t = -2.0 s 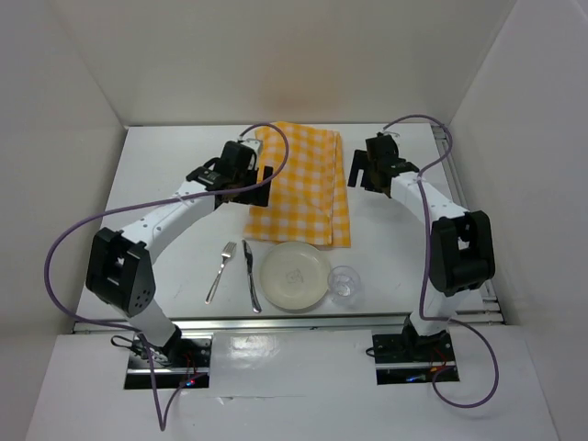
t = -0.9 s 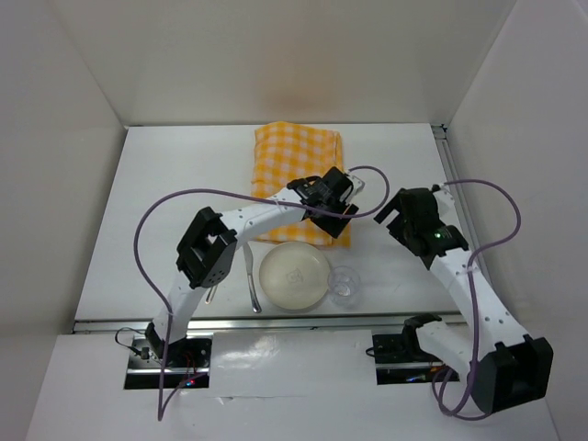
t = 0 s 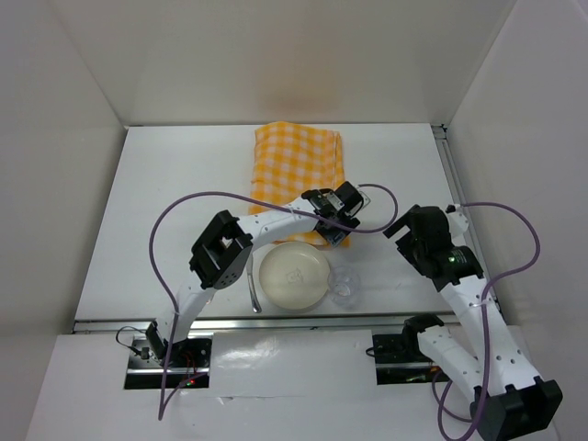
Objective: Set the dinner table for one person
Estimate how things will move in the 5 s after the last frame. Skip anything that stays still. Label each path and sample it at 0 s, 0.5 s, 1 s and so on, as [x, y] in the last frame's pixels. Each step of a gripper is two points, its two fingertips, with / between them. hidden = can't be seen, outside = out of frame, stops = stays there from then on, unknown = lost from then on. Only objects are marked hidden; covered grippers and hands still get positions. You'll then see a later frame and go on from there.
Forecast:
yellow checkered cloth: [299, 185] [299, 186] [299, 185] [299, 185] [301, 183] [294, 182] [288, 181] [268, 151] [262, 143] [269, 163] [281, 109]
robot's left gripper: [319, 226]/[333, 241] [315, 232]/[329, 247] [313, 236]/[325, 249] [322, 231]/[322, 231] [297, 173]/[297, 173] [243, 160]/[243, 160] [234, 166]/[234, 166] [205, 143]/[205, 143] [143, 102]/[143, 102] [147, 100]/[147, 100] [166, 53]/[166, 53]
robot's right gripper: [390, 231]/[412, 255] [388, 231]/[410, 255] [386, 231]/[408, 254] [382, 227]/[405, 250] [357, 231]/[379, 249] [341, 231]/[359, 250] [337, 219]/[347, 232] [348, 178]/[348, 178] [386, 89]/[386, 89] [393, 92]/[393, 92] [399, 34]/[399, 34]

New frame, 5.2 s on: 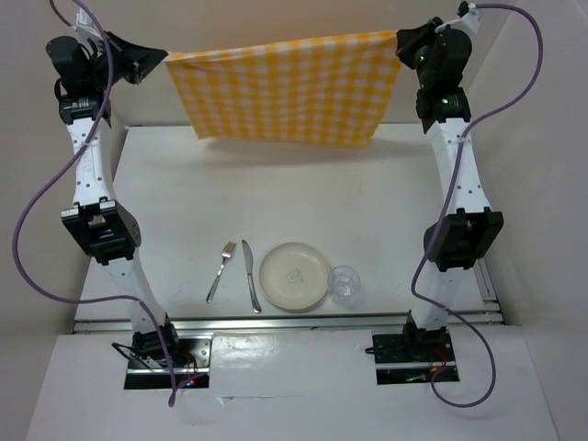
yellow checkered cloth: [285, 90] [283, 139] [287, 181] [288, 190] stops
clear drinking glass: [345, 285] [345, 285] [345, 285] [345, 285] [345, 285] [345, 285] [345, 285] [345, 285] [345, 283] [345, 281] [351, 208]
robot's left gripper: [165, 52]/[165, 52] [181, 150]/[181, 150] [182, 222]/[192, 200] [187, 173]/[189, 171] [215, 209]/[215, 209] [212, 213]/[212, 213] [203, 196]/[214, 189] [200, 168]/[213, 162] [204, 176]/[216, 170] [206, 176]/[218, 171] [211, 177]/[222, 172]
robot's right gripper: [402, 32]/[402, 32] [388, 137]/[388, 137] [373, 196]/[393, 215] [384, 199]/[397, 209] [364, 208]/[369, 211] [361, 215]/[366, 218] [362, 183]/[386, 196] [350, 260]/[376, 273] [348, 282]/[364, 289] [357, 288]/[357, 288] [356, 192]/[357, 192]

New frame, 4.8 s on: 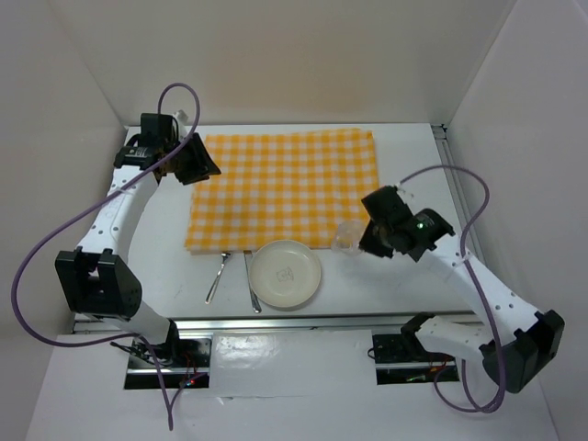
clear drinking glass: [349, 237] [354, 166] [360, 148] stops
cream plate: [285, 274] [285, 274] [285, 274] [285, 274] [285, 274] [285, 274] [285, 274] [285, 274] [284, 267] [283, 237] [285, 185]
robot's left gripper: [208, 177]/[220, 171] [215, 182]/[226, 177] [215, 187]/[227, 182] [219, 189]/[230, 185] [218, 190]/[230, 185] [218, 191]/[230, 186] [208, 190]/[221, 186] [210, 206]/[223, 202] [217, 208]/[229, 204] [214, 210]/[226, 206] [210, 232]/[221, 227]
robot's right gripper: [362, 246]/[364, 247] [360, 150]/[362, 150] [371, 152]/[373, 152] [367, 153]/[368, 154] [363, 152]/[367, 154] [352, 134]/[378, 142] [310, 219]/[339, 220] [307, 281]/[327, 281] [310, 273]/[317, 273] [320, 225]/[321, 225] [313, 187]/[314, 187]

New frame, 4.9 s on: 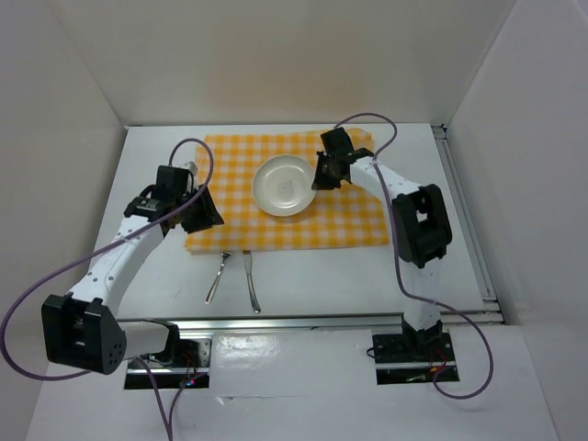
silver fork: [220, 272] [220, 272] [220, 272] [221, 272] [230, 267] [238, 259] [238, 209] [233, 202] stops
robot's left gripper: [210, 225]/[222, 221] [200, 248]/[222, 239] [211, 268]/[226, 263] [217, 269]/[233, 266] [228, 266]/[228, 266] [240, 262]/[240, 262] [241, 186]/[241, 186] [230, 197]/[230, 197] [219, 186]/[236, 185] [181, 154]/[199, 148] [190, 172]/[206, 167]
robot's right gripper: [314, 187]/[315, 187] [300, 180]/[321, 185] [304, 178]/[332, 182] [312, 204]/[340, 207] [314, 203]/[342, 206] [317, 209]/[345, 212] [317, 219]/[345, 221] [310, 236]/[339, 236] [260, 276]/[286, 267] [244, 288]/[265, 277] [243, 284]/[249, 280]

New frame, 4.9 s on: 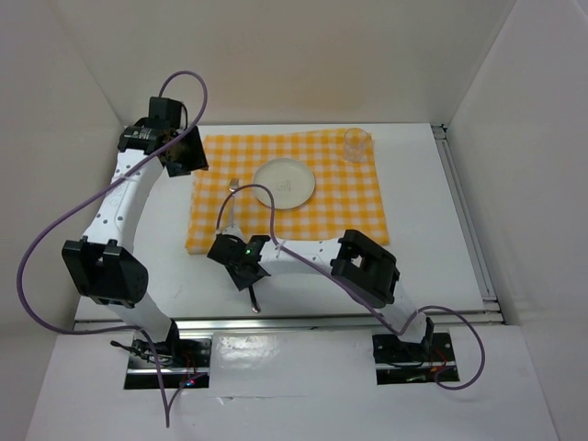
silver table knife: [250, 277] [243, 278] [241, 283] [240, 285] stops
robot's left gripper: [189, 172]/[206, 167] [190, 172]/[207, 167] [192, 173]/[209, 168] [195, 174]/[211, 168] [196, 182]/[212, 176] [195, 183]/[211, 177] [195, 184]/[211, 178] [196, 184]/[211, 178] [195, 181]/[211, 175] stops
robot's right gripper: [243, 284]/[252, 278] [241, 286]/[248, 281] [244, 283]/[244, 283] [242, 284]/[251, 276] [242, 300]/[255, 288] [243, 294]/[248, 288] [244, 288]/[244, 288] [251, 290]/[254, 288] [237, 293]/[245, 285] stops

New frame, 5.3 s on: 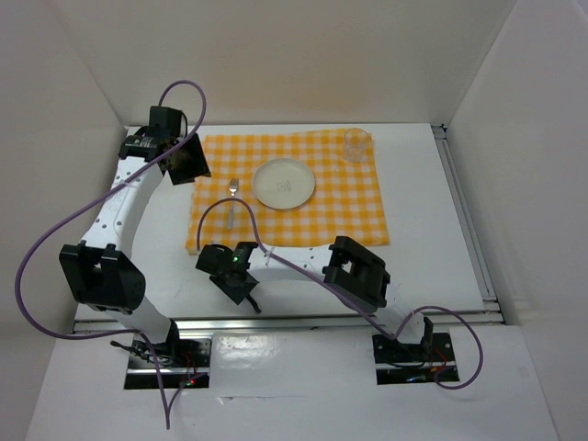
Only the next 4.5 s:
silver table knife: [237, 286] [235, 287] [236, 285] [244, 277] [262, 267] [283, 263] [308, 241] [340, 212] [354, 201] [354, 201]
robot's right gripper: [240, 299]/[248, 290] [240, 299]/[246, 292] [242, 296]/[246, 292] [249, 286]/[253, 283] [268, 277]/[272, 274] [290, 275]/[294, 272] [309, 249]/[313, 247] [351, 205]/[356, 204] [346, 197]/[375, 196] [387, 169]/[415, 182]

